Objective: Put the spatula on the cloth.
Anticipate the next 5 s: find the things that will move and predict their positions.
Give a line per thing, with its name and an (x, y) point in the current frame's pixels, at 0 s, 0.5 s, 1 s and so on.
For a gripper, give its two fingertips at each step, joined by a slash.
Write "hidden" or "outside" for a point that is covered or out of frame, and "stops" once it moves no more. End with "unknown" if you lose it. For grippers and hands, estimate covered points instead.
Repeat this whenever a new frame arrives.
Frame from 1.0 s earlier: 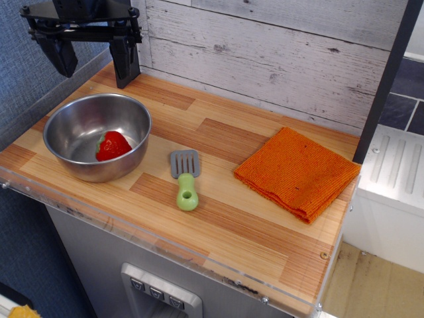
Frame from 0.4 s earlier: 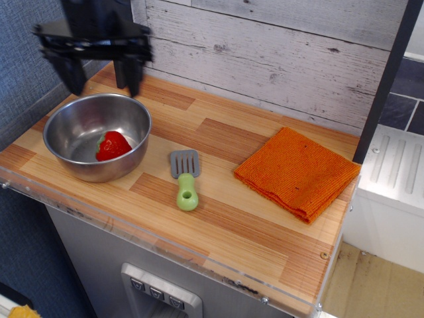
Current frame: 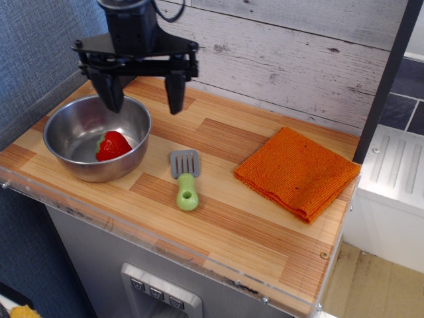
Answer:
grey spatula with green handle: (186, 180) (186, 180) (186, 180) (186, 180) (184, 179) (191, 162) (198, 145) (265, 142) (299, 152) (297, 160) (295, 162)
black robot gripper: (116, 112)/(175, 114) (141, 157)/(198, 159) (160, 195)/(213, 197) (164, 200)/(206, 203) (169, 201)/(197, 203) (177, 185)/(206, 186) (185, 168)/(215, 168) (249, 164)/(280, 166) (282, 173)/(312, 176) (280, 179)/(310, 184) (273, 183)/(309, 187)

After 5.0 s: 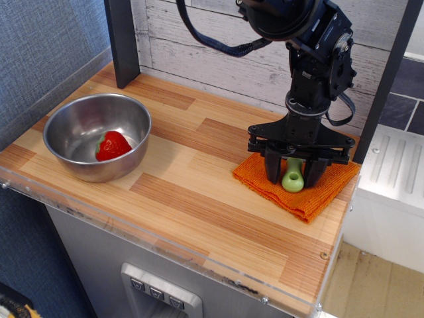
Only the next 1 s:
black robot gripper: (273, 183)/(309, 187) (264, 161)/(311, 164) (255, 138)/(313, 141)

